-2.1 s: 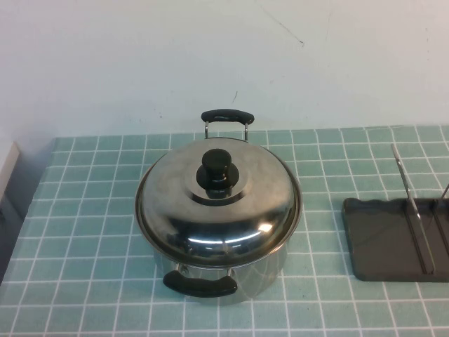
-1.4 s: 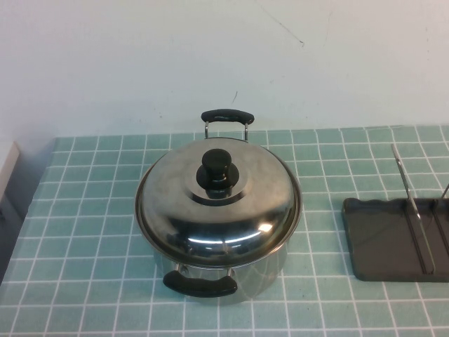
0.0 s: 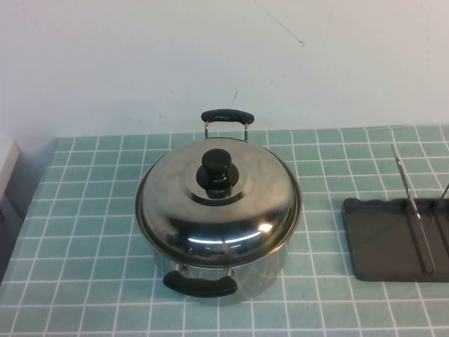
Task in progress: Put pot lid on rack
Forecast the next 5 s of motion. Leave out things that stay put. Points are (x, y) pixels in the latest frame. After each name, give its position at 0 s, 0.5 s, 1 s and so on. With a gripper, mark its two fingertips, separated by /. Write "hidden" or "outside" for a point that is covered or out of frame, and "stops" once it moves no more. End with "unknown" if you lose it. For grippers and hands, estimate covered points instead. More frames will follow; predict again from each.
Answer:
steel pot lid with black knob: (218, 199) (218, 199) (218, 199) (218, 199) (222, 191) (242, 146) (269, 133) (299, 130) (335, 143) (382, 147) (429, 138)
robot's left gripper: outside outside (80, 155)/(80, 155) (150, 116)/(184, 137) (174, 142)/(210, 159) (188, 82)/(212, 94) (206, 42)/(231, 42) (207, 68)/(224, 58) (247, 46)/(267, 42) (299, 84)/(320, 83) (305, 94)/(335, 105)
robot's right gripper: outside outside outside outside outside outside outside (418, 115)/(424, 122) (403, 94)/(404, 110) (398, 100)/(399, 113) (397, 106)/(399, 106)

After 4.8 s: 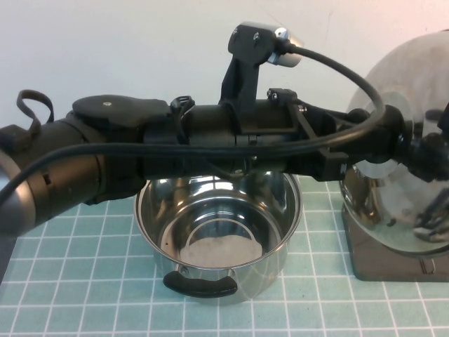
steel pot lid with black knob: (420, 143) (443, 129) (444, 148) (445, 168) (446, 187) stops
robot's left gripper: (315, 100)/(336, 107) (247, 64)/(277, 75) (196, 70)/(197, 71) (186, 95)/(187, 95) (175, 117)/(176, 117) (76, 128)/(76, 129) (2, 233)/(2, 233) (16, 326)/(16, 326) outside stops
robot's right gripper: (398, 104)/(399, 106) (404, 106)/(408, 105) (417, 125)/(424, 123) (388, 160)/(393, 158) (381, 156)/(401, 146) (442, 108)/outside outside outside outside outside outside

